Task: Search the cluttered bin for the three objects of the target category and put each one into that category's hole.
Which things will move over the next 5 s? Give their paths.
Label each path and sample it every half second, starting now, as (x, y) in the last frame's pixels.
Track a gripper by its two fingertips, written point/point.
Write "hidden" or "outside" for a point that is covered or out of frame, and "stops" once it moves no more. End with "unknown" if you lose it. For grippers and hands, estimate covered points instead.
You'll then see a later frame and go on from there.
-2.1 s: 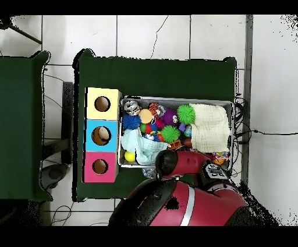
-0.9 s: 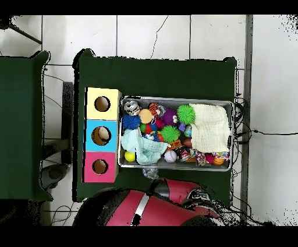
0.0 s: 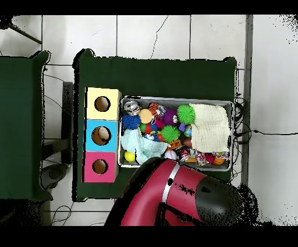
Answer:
gripper: (165, 181)/(173, 181) (165, 181)/(173, 179) (165, 181)/(172, 179) (164, 185)/(171, 182) (162, 185)/(169, 182) (160, 190)/(167, 187) (160, 198)/(166, 193) (168, 212)/(173, 206) stops

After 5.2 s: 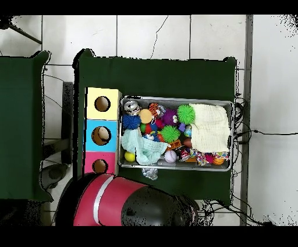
gripper: (166, 211)/(171, 206) (163, 209)/(169, 204) (161, 207)/(167, 202) (157, 208)/(162, 202) (151, 207)/(157, 201) (147, 208)/(152, 203) (145, 207)/(152, 202) (146, 206)/(152, 201) (141, 203)/(147, 199) (135, 203)/(142, 199) (133, 203)/(139, 198)

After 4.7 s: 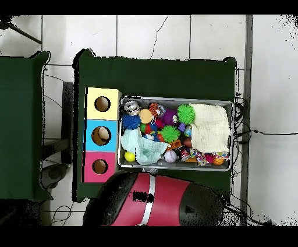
gripper: (134, 203)/(140, 199) (132, 203)/(138, 198) (141, 204)/(148, 201) (146, 208)/(153, 204) (141, 210)/(147, 205) (132, 206)/(138, 200) (131, 204)/(138, 199) (124, 191)/(131, 187) (130, 185)/(138, 182) (135, 177)/(143, 174) (140, 181)/(147, 177)

